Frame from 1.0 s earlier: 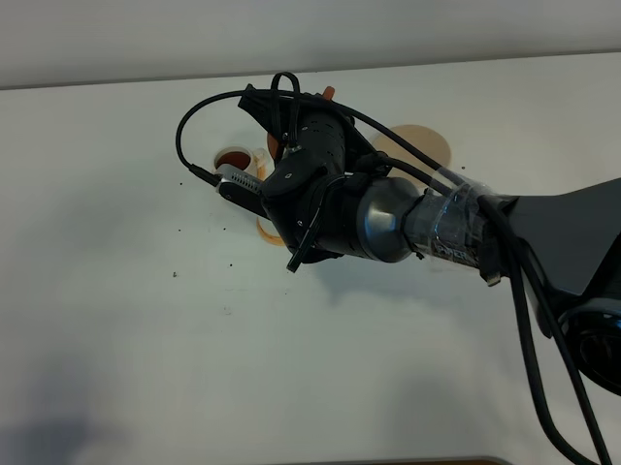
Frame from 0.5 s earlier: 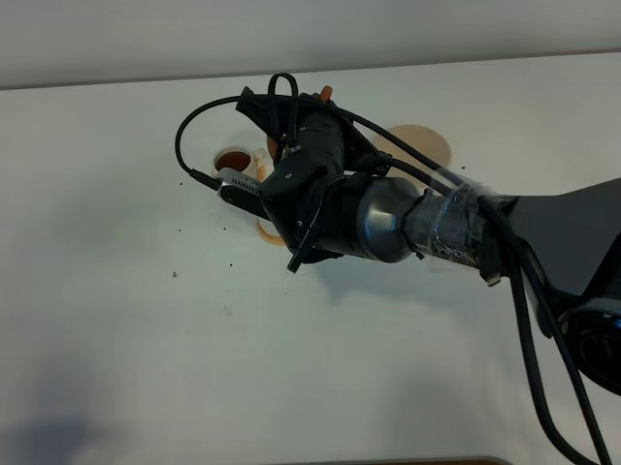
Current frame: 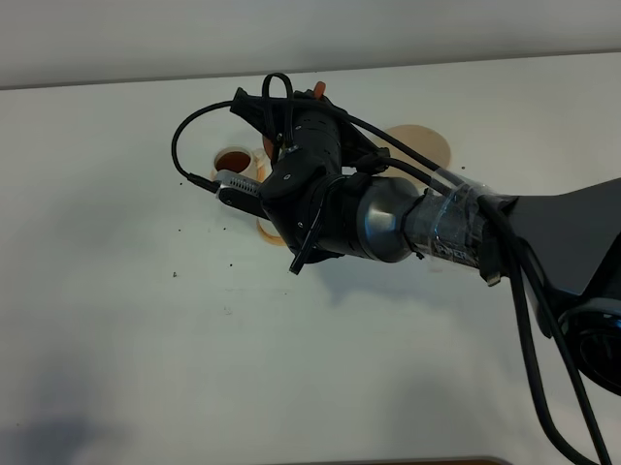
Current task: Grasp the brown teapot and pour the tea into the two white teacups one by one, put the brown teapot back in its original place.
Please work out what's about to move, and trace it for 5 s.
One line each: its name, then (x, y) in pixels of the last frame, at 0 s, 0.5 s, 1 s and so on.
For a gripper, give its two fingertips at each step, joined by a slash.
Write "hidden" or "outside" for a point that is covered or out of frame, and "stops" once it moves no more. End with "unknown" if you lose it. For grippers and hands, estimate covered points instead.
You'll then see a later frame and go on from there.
brown teapot: (298, 141) (296, 140) (295, 140) (295, 139) (306, 142) (322, 147) hidden (294, 241) (310, 224) (414, 105) (414, 117)
black robot gripper: (310, 98)/(323, 102) (308, 97)/(321, 100) (306, 96)/(320, 99) (306, 95)/(320, 98) (323, 104)/(335, 109) (361, 133)/(368, 144) (367, 195)/(372, 199) (337, 268)/(347, 259) (353, 251)/(363, 242) (432, 148)/(445, 144) (431, 156)/(444, 152)

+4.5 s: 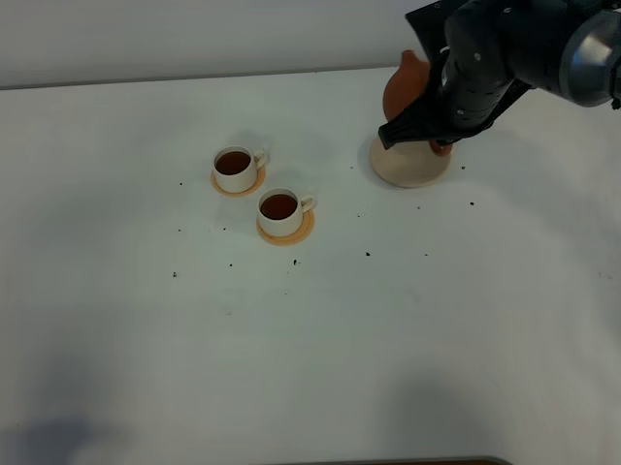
brown teapot: (418, 100) (414, 118) (410, 136) (407, 141) stops
black robot gripper: (436, 143)/(448, 139) (431, 157)/(444, 152) (426, 170)/(439, 165) (421, 175)/(434, 171) (412, 182)/(434, 175) (414, 174)/(455, 160) (448, 173)/(487, 160) outside outside outside outside

